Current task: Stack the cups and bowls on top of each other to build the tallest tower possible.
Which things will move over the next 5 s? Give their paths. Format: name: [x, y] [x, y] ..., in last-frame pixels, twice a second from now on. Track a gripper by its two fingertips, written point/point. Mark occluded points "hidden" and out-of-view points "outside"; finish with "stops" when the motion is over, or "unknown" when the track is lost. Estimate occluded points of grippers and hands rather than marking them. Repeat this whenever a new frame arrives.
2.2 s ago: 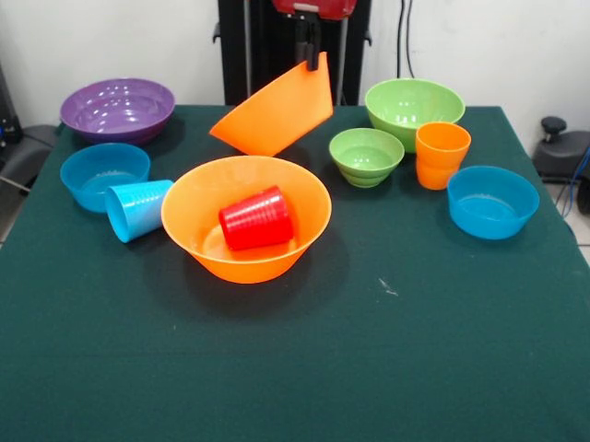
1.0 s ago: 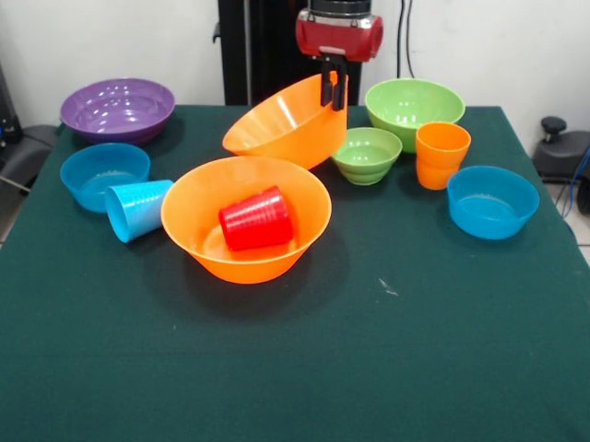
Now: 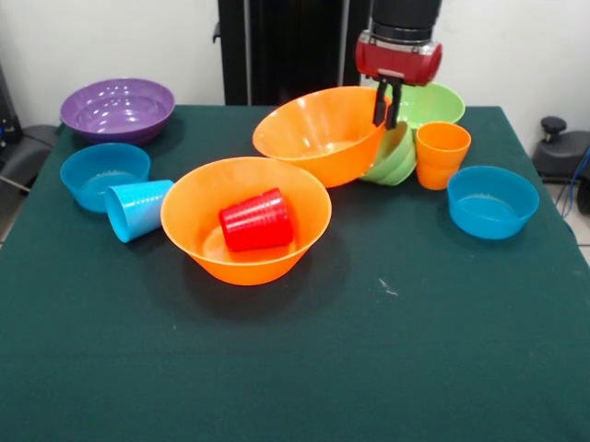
large orange bowl: [322, 135] [321, 139] [304, 140] [256, 136] [245, 138] [240, 138] [233, 137] [241, 146] stops
large orange bowl: [246, 219] [245, 220] [242, 224] [237, 232] [241, 241] [246, 246] [252, 250] [236, 255] [233, 258] stops
red cup: [257, 222] [256, 223] [252, 225] [244, 233] [247, 241] [251, 243] [256, 246] [250, 258] [240, 257] stops
gripper: [387, 127]/[387, 127] [395, 138]/[395, 138] [355, 147]/[355, 147] [269, 157]/[269, 157] [264, 175]/[264, 175] [267, 185]/[267, 185] [266, 185]/[266, 185] [285, 188]/[260, 180] [294, 178]/[268, 169] [305, 150]/[278, 141] [322, 130]/[295, 120]

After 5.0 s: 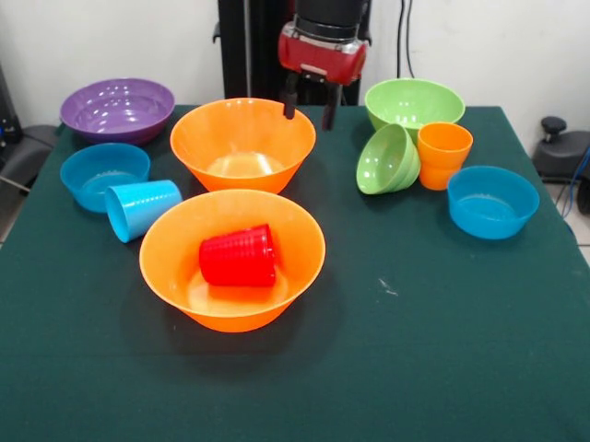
gripper: [322, 130]/[295, 120] [346, 135]/[318, 126] [355, 138]/[328, 130] [352, 122]/[325, 115] [367, 113]/[339, 107] [389, 112]/[361, 106] [385, 118]/[358, 111] [397, 122]/[370, 115] [408, 121]/[381, 114] [408, 119]/[380, 112] [414, 118]/[386, 110]

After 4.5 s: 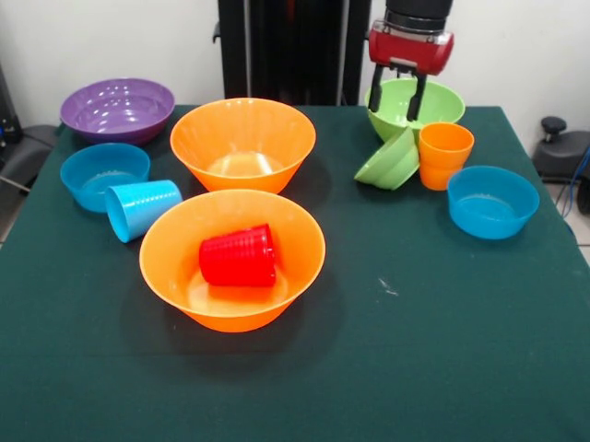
gripper: [409, 119]/[381, 112] [413, 118]/[385, 111] [427, 121]/[399, 113] [421, 131]/[394, 123] [414, 137]/[388, 129] [414, 139]/[387, 130] [420, 135]/[393, 126] [435, 127]/[407, 118] [425, 135]/[398, 126] [415, 145]/[389, 135] [419, 146]/[393, 136]

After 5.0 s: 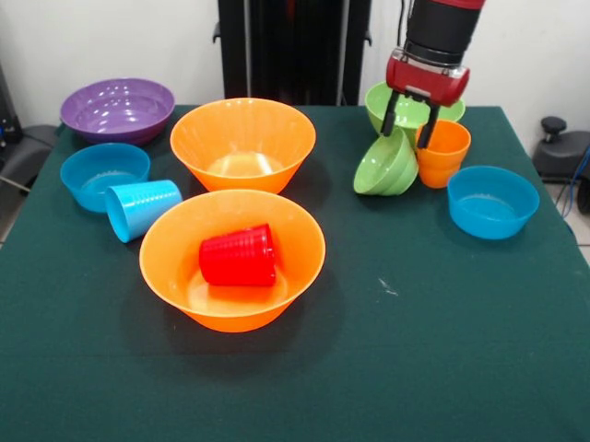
small green bowl: [386, 163] [387, 164] [387, 165] [385, 166] [383, 168] [381, 174] [384, 184] [394, 196] [402, 201] [401, 201] [397, 199]
gripper: [419, 146]/[393, 136] [435, 140]/[408, 131] [430, 125]/[404, 116] [417, 110]/[392, 101] [416, 112]/[392, 103] [412, 120]/[388, 111] [409, 123]/[385, 113] [418, 121]/[394, 111] [430, 114]/[405, 106] [433, 116]/[407, 108] [433, 118]/[408, 110]

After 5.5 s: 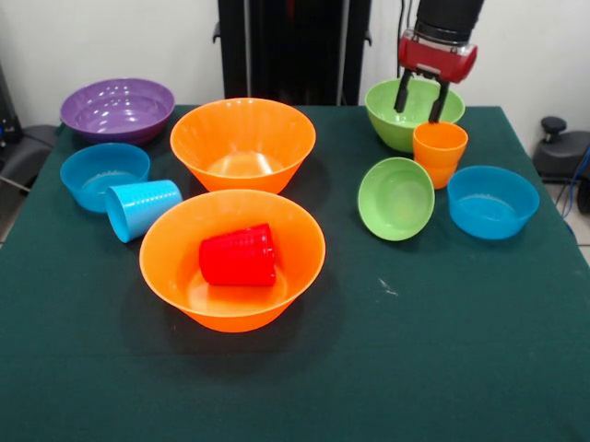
large green bowl: [415, 114] [415, 114] [389, 111] [368, 112] [372, 110] [360, 102] [352, 101] stops
orange cup: [439, 155] [439, 155] [434, 154] [427, 151] [427, 153] [427, 157] [428, 157] [436, 144] [434, 116] [362, 116] [341, 103]
gripper: [430, 121]/[405, 112] [430, 122]/[405, 114] [423, 143]/[398, 134] [410, 169]/[387, 160] [410, 166]/[391, 159] [409, 165]/[398, 162] [404, 165]/[404, 165] [414, 147]/[414, 147] [422, 116]/[422, 116] [341, 125]/[341, 125] [321, 113]/[321, 113]

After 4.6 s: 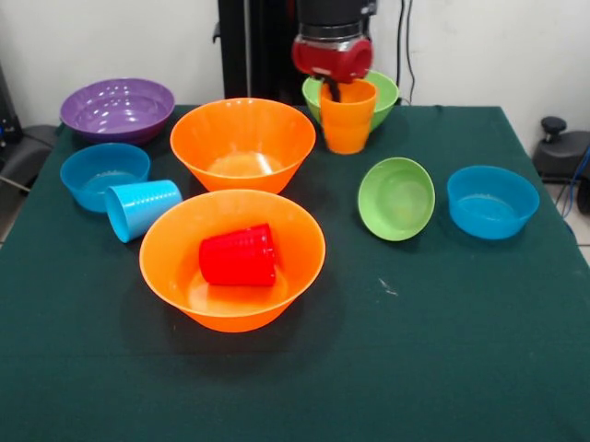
large orange bowl: [242, 146] [242, 146] [242, 146] [242, 146] [242, 146] [242, 146] [242, 146] [243, 146] [245, 144] [250, 139] [258, 137]
orange cup: [348, 116] [339, 99] [348, 70] [334, 57] [331, 48] [326, 45] [312, 45] [297, 55] [288, 69] [281, 78] [267, 81]
gripper: [336, 126]/[336, 126] [324, 111]/[324, 111] [333, 81]/[333, 81] [315, 68]/[315, 68] [318, 61]/[318, 61] [312, 55]/[312, 55] [298, 55]/[298, 55] [281, 68]/[281, 68] [274, 82]/[274, 82] [271, 90]/[271, 90] [253, 92]/[253, 92]

